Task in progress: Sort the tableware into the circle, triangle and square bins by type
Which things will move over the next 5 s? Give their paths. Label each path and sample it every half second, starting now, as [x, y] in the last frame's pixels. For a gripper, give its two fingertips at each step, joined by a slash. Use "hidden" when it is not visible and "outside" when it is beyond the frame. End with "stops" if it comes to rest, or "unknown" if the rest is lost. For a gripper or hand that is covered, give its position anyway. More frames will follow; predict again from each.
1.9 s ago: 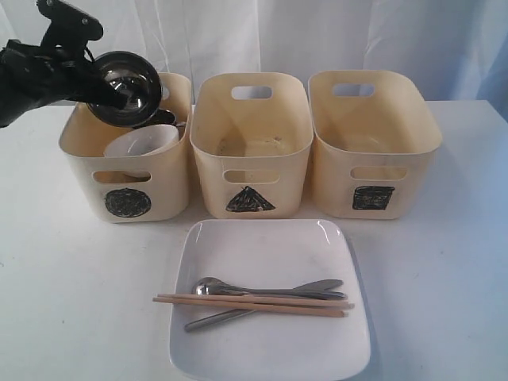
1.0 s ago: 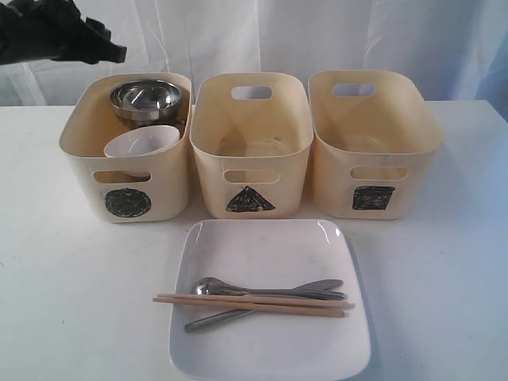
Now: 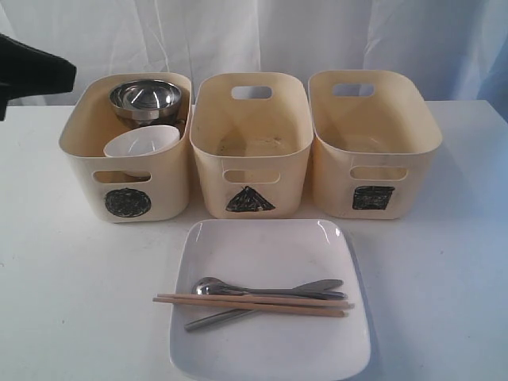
left gripper: [75, 70]/[73, 84] [19, 119]/[16, 137] outside outside outside outside outside outside outside outside outside

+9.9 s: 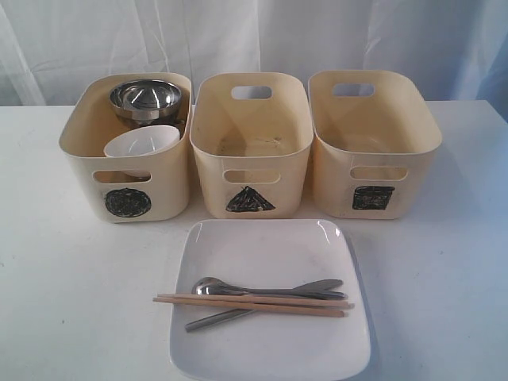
right gripper: outside outside outside outside [491, 252]/[503, 240] [488, 255]/[501, 241] [484, 259]/[499, 243] [483, 260]/[498, 244] [483, 260]/[498, 244] [483, 260]/[498, 244] [476, 269]/[492, 251]

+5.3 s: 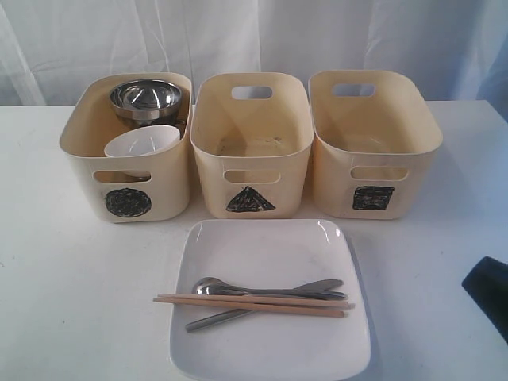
pair of wooden chopsticks: [254, 304] [254, 304] [254, 304] [254, 304] [254, 304] [254, 304] [254, 304] [252, 307] [249, 311] [243, 293] [235, 260]
right gripper: [464, 283]/[483, 261] [483, 81]/[498, 51] [377, 158]/[380, 141] [329, 218]/[333, 203] [291, 277]/[300, 260] [262, 317]/[282, 271] [263, 322]/[280, 279] [259, 322]/[272, 292] [255, 321]/[263, 305] [248, 302]/[254, 292] [240, 271]/[246, 263]

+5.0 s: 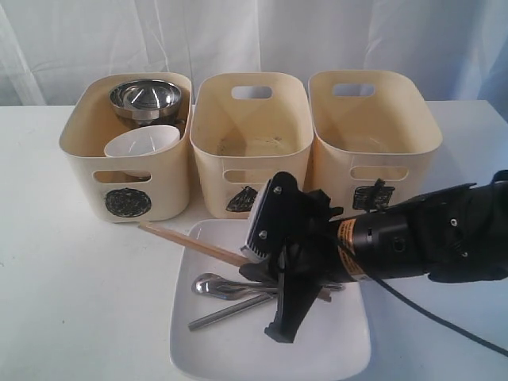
pair of wooden chopsticks: [235, 260] [226, 196] [217, 132] [218, 78] [245, 78] [250, 116] [245, 159] stops
right gripper: [240, 271]/[246, 263] [231, 209]/[237, 200] [221, 146]/[227, 137] [219, 93]/[226, 84] [243, 89]/[250, 82] [244, 103]/[252, 94] [248, 98]/[256, 84] [274, 60]/[283, 39] [305, 109]/[311, 83] [322, 220]/[314, 187] [303, 295]/[297, 261]

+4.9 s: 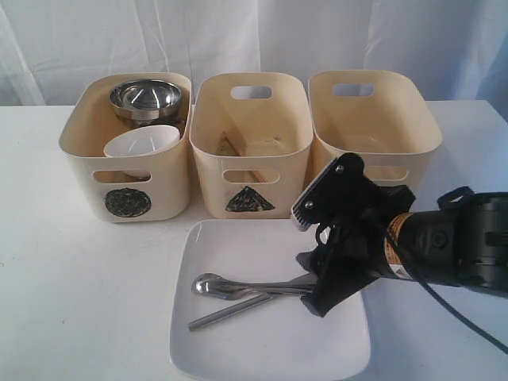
metal spoon: [264, 285] [264, 285] [265, 285] [266, 283] [269, 268] [270, 246] [265, 190] [268, 119] [259, 96] [248, 156] [270, 157]
metal fork: [266, 291] [266, 291] [266, 290] [267, 288] [271, 284] [274, 280] stops
right gripper: [308, 291]/[298, 258] [282, 311]/[294, 275] [277, 304]/[285, 284] [275, 296]/[280, 286] [275, 277]/[280, 269] [274, 253]/[278, 246] [271, 198]/[276, 192] [273, 126]/[277, 119] [259, 100]/[264, 94] [257, 110]/[263, 94] [298, 86]/[294, 66]

